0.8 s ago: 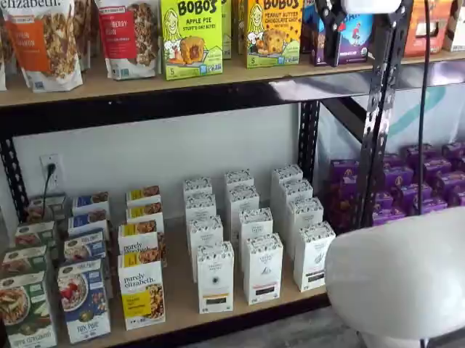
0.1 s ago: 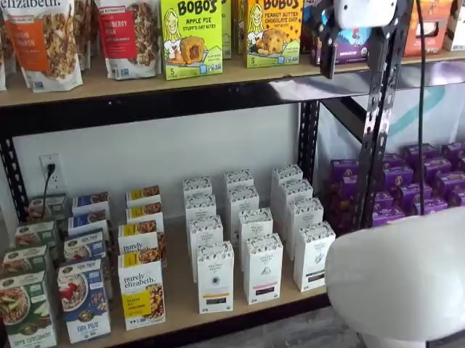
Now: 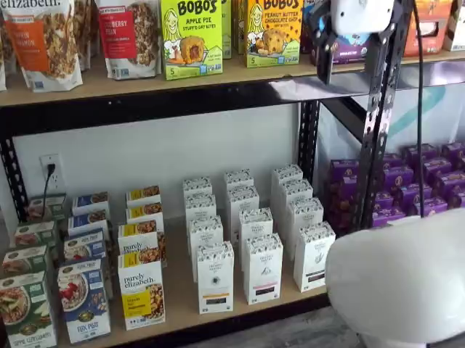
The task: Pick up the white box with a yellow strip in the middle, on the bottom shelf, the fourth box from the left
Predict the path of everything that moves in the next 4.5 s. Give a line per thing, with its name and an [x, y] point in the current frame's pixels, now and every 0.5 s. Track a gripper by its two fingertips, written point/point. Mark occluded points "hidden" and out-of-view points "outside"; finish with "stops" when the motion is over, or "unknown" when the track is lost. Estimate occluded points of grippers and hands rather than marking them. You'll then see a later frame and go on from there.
gripper: [325, 77]/[369, 71] [303, 124]/[344, 115] [283, 157]/[322, 146] [261, 191]/[299, 181] [236, 214]/[272, 205] [228, 230]/[262, 220] [223, 244]/[255, 235] [216, 258]/[245, 251] [212, 271]/[240, 263] [207, 265]/[234, 258]

